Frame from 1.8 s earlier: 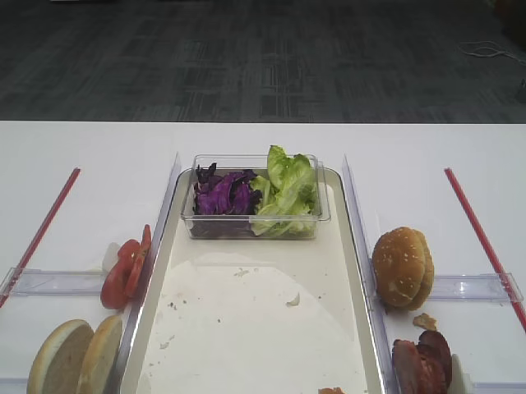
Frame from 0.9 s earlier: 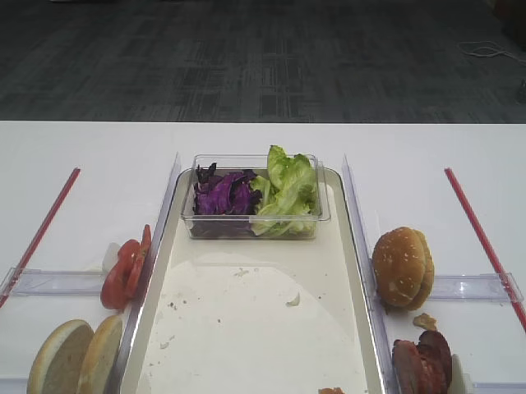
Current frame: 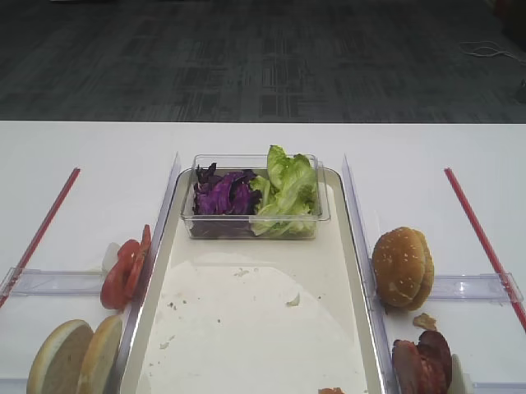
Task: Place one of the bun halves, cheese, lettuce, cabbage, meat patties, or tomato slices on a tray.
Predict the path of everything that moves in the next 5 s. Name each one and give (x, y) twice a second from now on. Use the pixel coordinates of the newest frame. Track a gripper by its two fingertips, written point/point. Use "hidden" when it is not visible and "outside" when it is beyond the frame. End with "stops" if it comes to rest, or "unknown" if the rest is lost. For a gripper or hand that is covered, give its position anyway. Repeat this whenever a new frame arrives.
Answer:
robot's left gripper: outside outside outside outside (16, 291)/(54, 297) (57, 313)/(97, 319) (69, 330)/(108, 336) (79, 333)/(117, 338) (81, 339)/(116, 346) (87, 339)/(121, 347) (91, 349)/(114, 355)

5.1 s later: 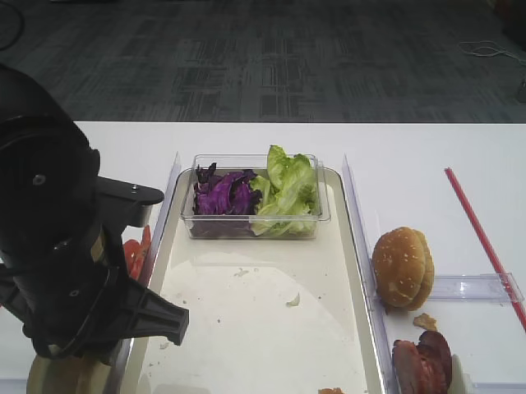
plain bun half: (99, 361) (97, 361) (94, 361) (91, 358) (93, 343) (102, 324) (122, 305) (176, 286) (204, 271) (225, 284) (247, 298)
robot's left gripper: (92, 350)/(113, 355) (90, 352)/(107, 357) (92, 351)/(99, 353) (86, 353)/(93, 355) (80, 330)/(87, 331) (86, 301)/(93, 302) (110, 283)/(116, 284) (160, 269)/(165, 269) (182, 256)/(186, 254) (219, 279)/(223, 277) (232, 288)/(235, 285)

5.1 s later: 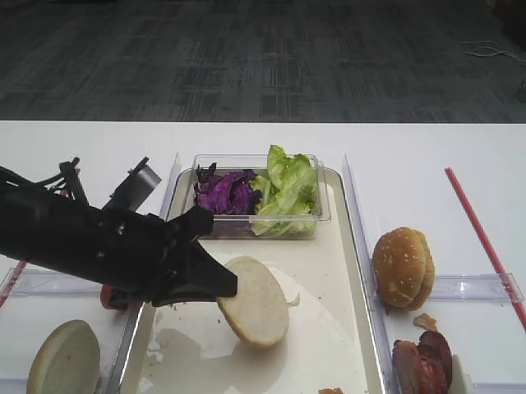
plain bun half: (252, 301) (254, 320) (256, 323) (271, 339) stops
robot's left gripper: (233, 291)/(236, 289) (234, 313)/(237, 311) (230, 314)/(242, 306) (229, 316)/(243, 306) (231, 322)/(245, 313) (223, 307)/(239, 300) (199, 272)/(217, 268) (157, 255)/(176, 255) (77, 264)/(99, 269) (28, 248)/(51, 254) outside

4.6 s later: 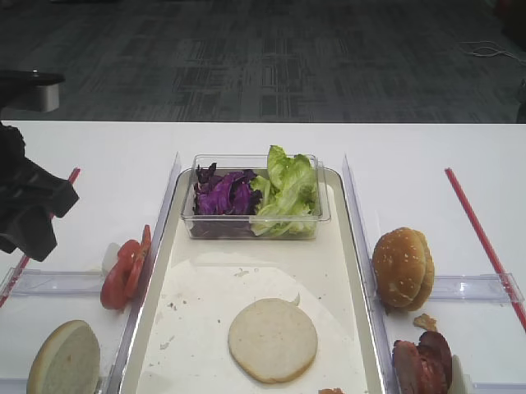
robot's left gripper: (20, 245)/(43, 250) outside outside outside outside outside outside outside stops

